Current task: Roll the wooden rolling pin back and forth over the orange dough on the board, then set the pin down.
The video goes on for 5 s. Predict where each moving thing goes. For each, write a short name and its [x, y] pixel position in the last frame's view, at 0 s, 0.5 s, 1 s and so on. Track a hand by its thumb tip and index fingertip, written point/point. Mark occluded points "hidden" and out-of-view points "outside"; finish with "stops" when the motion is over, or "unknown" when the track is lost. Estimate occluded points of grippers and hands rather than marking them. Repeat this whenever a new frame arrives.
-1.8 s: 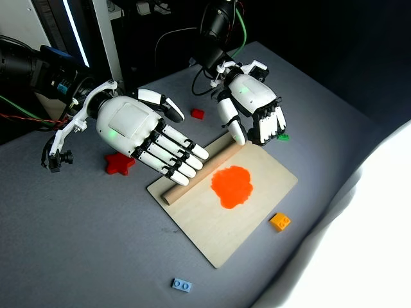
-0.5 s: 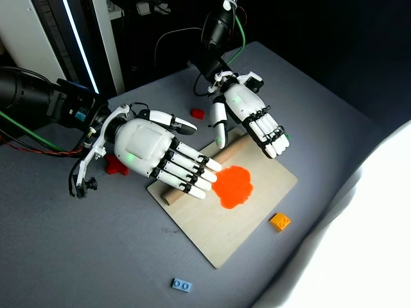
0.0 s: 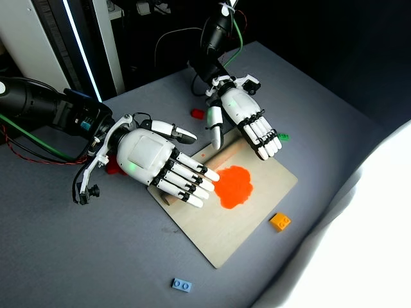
wooden rolling pin: [207, 169] [207, 169] [207, 169] [207, 169] [209, 171] [210, 173] [212, 175] [215, 177] [219, 180] [220, 181] [222, 181]
left robot hand: [196, 139]/[218, 178] [197, 144]/[220, 184] [198, 149]/[220, 188] [200, 154]/[222, 192] [207, 158]/[227, 196] [209, 161]/[229, 198] [210, 166]/[231, 200] [212, 169]/[233, 203] [216, 172]/[237, 207] [218, 173]/[239, 208] [219, 175]/[240, 211]
right robot hand: [217, 149]/[264, 159] [212, 153]/[258, 164] [210, 155]/[256, 167] [209, 157]/[255, 170] [210, 158]/[256, 171] [212, 160]/[257, 172] [214, 162]/[259, 173] [217, 163]/[262, 175] [217, 166]/[260, 179] [219, 168]/[263, 181] [222, 170]/[266, 183]

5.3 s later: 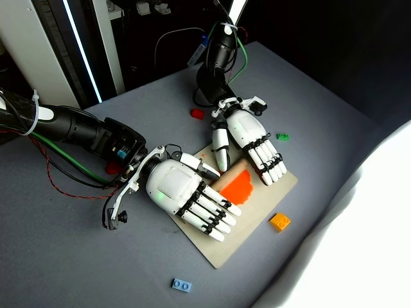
wooden rolling pin: [224, 182] [226, 184] [228, 186] [230, 188] [233, 191] [234, 193] [236, 194] [238, 198] [242, 201] [246, 203] [248, 204]
left robot hand: [220, 176]/[241, 213] [222, 180]/[244, 216] [225, 180]/[247, 215] [229, 182]/[251, 218] [233, 184]/[255, 222] [236, 185]/[258, 226] [237, 187]/[259, 228] [237, 191]/[259, 232] [236, 198]/[258, 238] [237, 201]/[259, 245] [237, 203]/[259, 245]
right robot hand: [223, 171]/[268, 185] [228, 173]/[273, 187] [230, 175]/[274, 188] [232, 177]/[275, 191] [234, 180]/[277, 194] [235, 182]/[279, 196] [236, 184]/[280, 198] [238, 187]/[282, 203] [241, 191]/[287, 206] [247, 190]/[291, 206] [250, 190]/[294, 206]

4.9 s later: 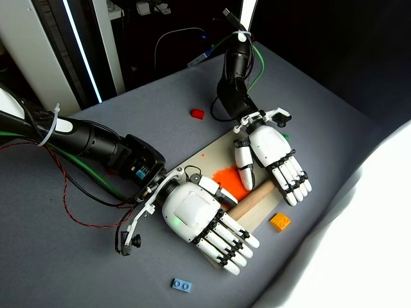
left robot hand: [237, 203]/[259, 245] [236, 203]/[258, 244] [236, 203]/[258, 244] [235, 203]/[258, 243] [234, 200]/[256, 241] [232, 197]/[253, 237] [230, 194]/[251, 233] [229, 193]/[249, 230] stops
right robot hand: [249, 190]/[293, 205] [254, 191]/[297, 207] [255, 191]/[298, 207] [254, 190]/[296, 207] [254, 187]/[295, 204] [253, 181]/[292, 196] [251, 179]/[289, 194] [249, 183]/[287, 198] [249, 183]/[288, 199] [244, 179]/[284, 195] [241, 176]/[279, 191]

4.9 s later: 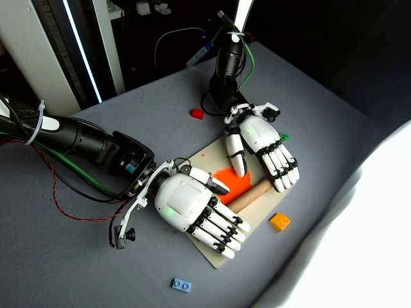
wooden rolling pin: [242, 202] [240, 201] [237, 200] [234, 199] [232, 198] [230, 197] [229, 196] [228, 195] [227, 194] stops
left robot hand: [229, 191]/[249, 229] [225, 189]/[247, 226] [223, 186]/[245, 223] [219, 183]/[240, 218] [218, 181]/[239, 216] [217, 180]/[238, 215] [216, 178]/[237, 213] [215, 178]/[236, 213] [214, 177]/[234, 212] [211, 176]/[231, 211] [210, 176]/[230, 211]
right robot hand: [241, 176]/[280, 192] [238, 172]/[277, 187] [235, 167]/[272, 183] [233, 164]/[270, 180] [232, 161]/[267, 177] [230, 158]/[264, 174] [228, 155]/[262, 172] [225, 153]/[259, 170] [228, 152]/[263, 167] [224, 155]/[259, 170] [219, 156]/[253, 172]

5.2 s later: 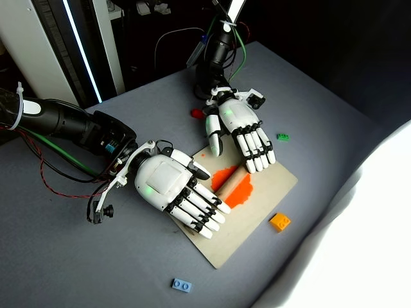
wooden rolling pin: [223, 193] [222, 191] [221, 189] [221, 186] [221, 184] [221, 182] [222, 180] [222, 178] stops
left robot hand: [209, 176]/[230, 211] [208, 177]/[227, 212] [206, 178]/[225, 213] [204, 178]/[223, 213] [202, 178]/[220, 213] [200, 177]/[218, 212] [198, 175]/[215, 210] [196, 173]/[213, 208] stops
right robot hand: [216, 156]/[251, 173] [212, 153]/[246, 169] [211, 151]/[245, 168] [211, 149]/[244, 166] [210, 147]/[243, 164] [209, 145]/[242, 162] [209, 144]/[241, 160] [206, 141]/[239, 158] [205, 139]/[238, 158] [206, 141]/[239, 160] [217, 157]/[250, 175]

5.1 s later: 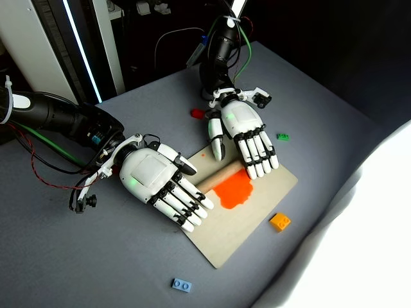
wooden rolling pin: [221, 176] [217, 175] [212, 173] stops
left robot hand: [196, 172]/[213, 207] [196, 168]/[213, 202] [196, 165]/[214, 198] [195, 163]/[213, 196] [193, 162]/[211, 195] [192, 161]/[210, 194] [194, 161]/[212, 194] [195, 160]/[215, 193] [203, 158]/[223, 192] [217, 150]/[247, 185] [228, 143]/[266, 179]
right robot hand: [219, 160]/[252, 178] [223, 161]/[258, 178] [216, 154]/[249, 171] [211, 148]/[243, 166] [210, 146]/[242, 164] [211, 146]/[244, 164] [213, 146]/[245, 165] [214, 147]/[247, 166] [221, 146]/[253, 168] [229, 136]/[262, 163] [235, 128]/[269, 158]

